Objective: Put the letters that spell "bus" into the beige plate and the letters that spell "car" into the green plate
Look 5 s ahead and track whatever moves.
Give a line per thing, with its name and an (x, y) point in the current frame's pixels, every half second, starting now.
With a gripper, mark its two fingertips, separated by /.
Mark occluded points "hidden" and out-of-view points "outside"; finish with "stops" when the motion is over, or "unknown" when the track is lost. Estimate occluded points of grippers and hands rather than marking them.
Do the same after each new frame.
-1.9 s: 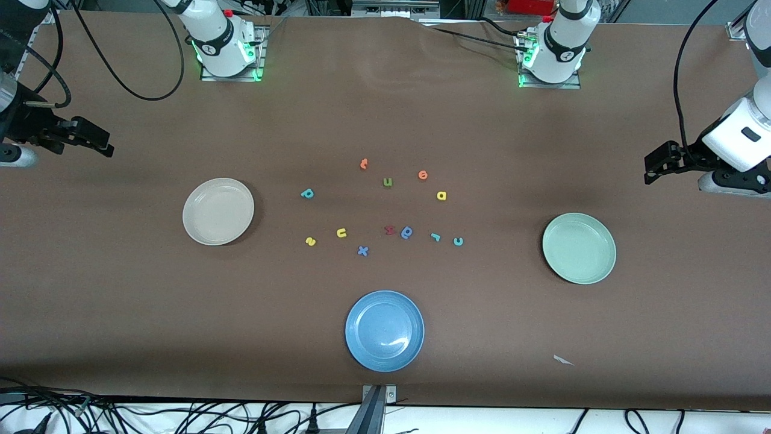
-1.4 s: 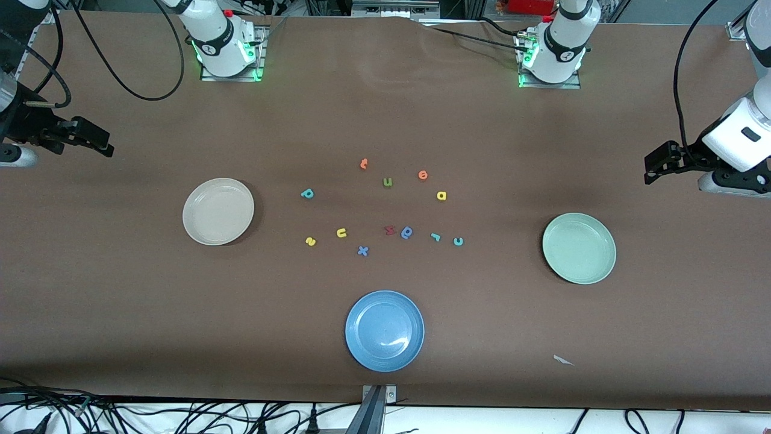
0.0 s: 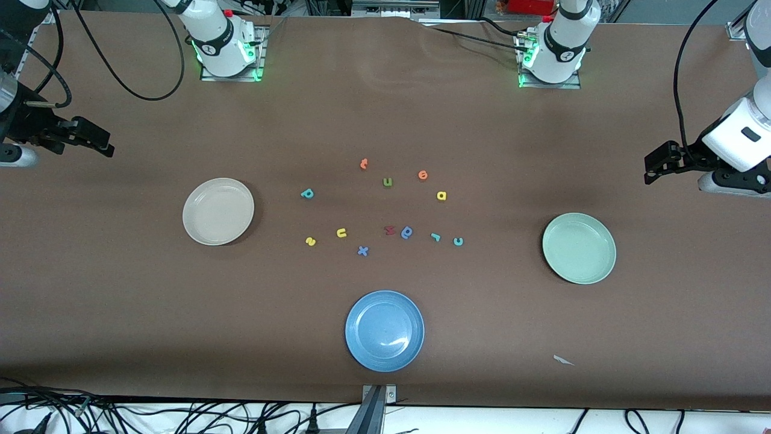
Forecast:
robot's left gripper: (647, 180)/(697, 185) (647, 180)/(697, 185) (647, 180)/(697, 185) (647, 179)/(696, 184) (646, 179)/(696, 184) (646, 179)/(696, 184) (646, 179)/(695, 184) (637, 182)/(685, 188) (568, 199)/(611, 204) (485, 210)/(522, 215) (438, 206)/(470, 211)
robot's right gripper: (65, 151)/(111, 153) (65, 151)/(111, 153) (65, 150)/(111, 153) (65, 150)/(111, 153) (65, 150)/(111, 153) (66, 150)/(111, 153) (121, 175)/(164, 173) (213, 194)/(248, 205) (283, 185)/(305, 207) (300, 179)/(315, 197) (303, 185)/(315, 199)

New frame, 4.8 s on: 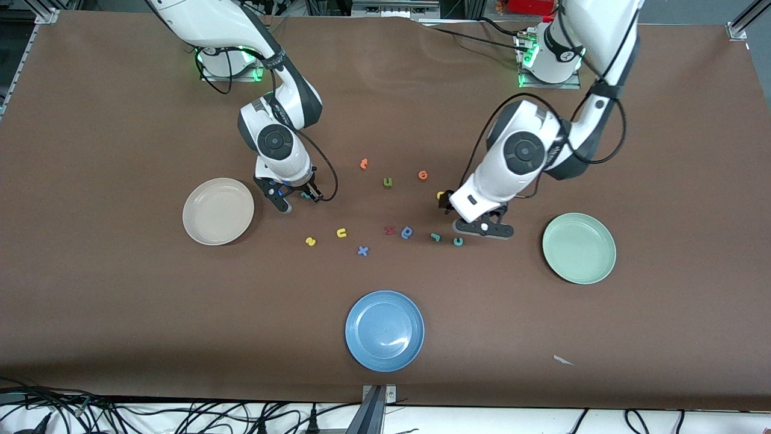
teal letter b: (307, 193) (307, 193) (307, 193) hidden hidden hidden hidden (231, 209) stops
robot's left gripper: (447, 210)/(480, 215) (432, 198)/(463, 204) (431, 196)/(460, 200) (430, 195)/(453, 198) (432, 196)/(449, 197) (436, 196)/(445, 197) (446, 204)/(456, 205) (507, 229)/(517, 229) (566, 241)/(576, 242) (570, 250)/(595, 254) (502, 254)/(535, 254)
robot's right gripper: (303, 183)/(315, 198) (305, 187)/(314, 198) (307, 190)/(312, 196) (290, 192)/(297, 199) (241, 197)/(249, 203) (226, 200)/(236, 207) (235, 201)/(262, 217) (282, 227)/(310, 240) (299, 237)/(319, 245) (305, 242)/(313, 245) (261, 238)/(270, 241)

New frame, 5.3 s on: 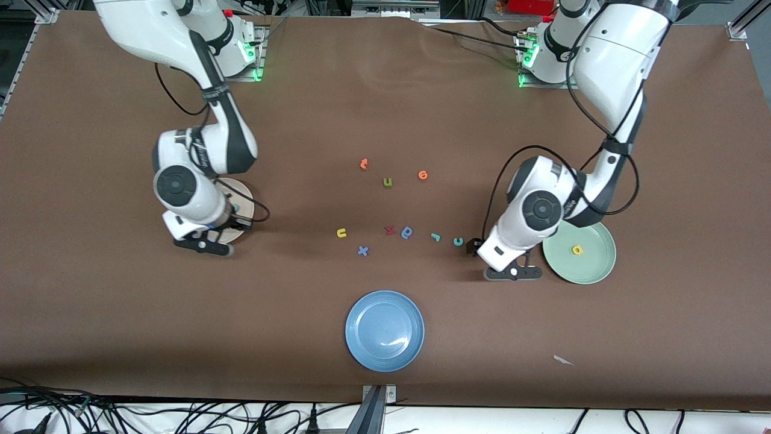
teal letter c: (458, 241) hidden hidden hidden hidden hidden hidden hidden hidden hidden (563, 252)
robot's left gripper: (474, 252)/(507, 251) (450, 242)/(480, 241) (449, 240)/(471, 238) (448, 239)/(467, 238) (450, 241)/(462, 239) (451, 241)/(460, 240) (458, 248)/(467, 247) (516, 252)/(526, 253) (561, 249)/(571, 251) (560, 246)/(577, 249) (513, 247)/(546, 248)
robot's right gripper: (228, 225)/(237, 227) (203, 199)/(216, 202) (203, 205)/(235, 209) (235, 215)/(266, 225) (254, 216)/(282, 232) (263, 216)/(289, 237) (271, 217)/(295, 239) (303, 220)/(321, 245) (332, 221)/(344, 245) (336, 222)/(347, 244) (341, 229)/(346, 239)

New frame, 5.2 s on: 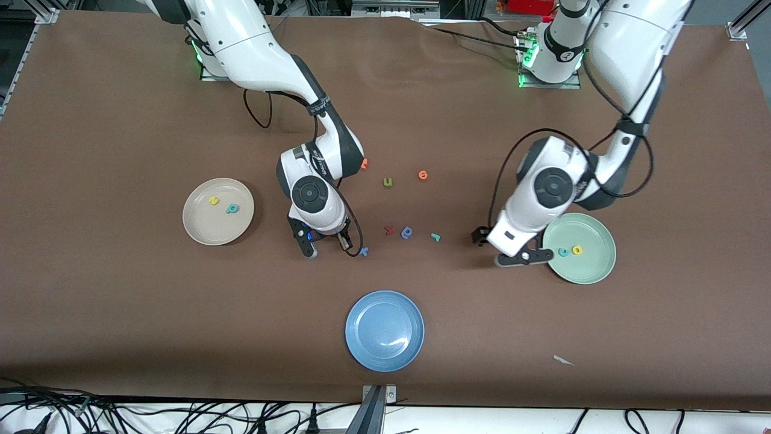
teal letter r: (435, 236) hidden hidden hidden hidden hidden hidden hidden hidden (579, 274) (579, 274)
robot's left gripper: (481, 242)/(513, 239) (432, 241)/(461, 229) (425, 242)/(448, 230) (426, 239)/(440, 230) (428, 238)/(439, 231) (432, 237)/(437, 234) (443, 245)/(448, 243) (519, 259)/(525, 258) (570, 258)/(576, 259) (572, 259)/(597, 264) (586, 243)/(626, 249)
robot's right gripper: (341, 230)/(345, 238) (302, 225)/(307, 232) (239, 215)/(246, 221) (209, 210)/(218, 215) (196, 205)/(225, 222) (166, 199)/(204, 214) (94, 188)/(138, 194) (111, 156)/(152, 164) (75, 153)/(116, 160) (80, 152)/(123, 155) (81, 153)/(124, 157)

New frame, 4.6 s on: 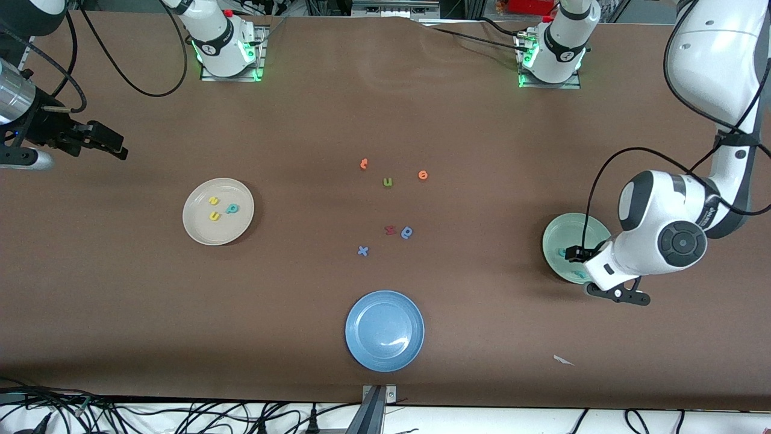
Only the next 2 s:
robot's left gripper: (572, 258)/(604, 264) (595, 238)/(636, 242) (632, 188)/(679, 191) (642, 175)/(691, 177) (639, 173)/(687, 175)

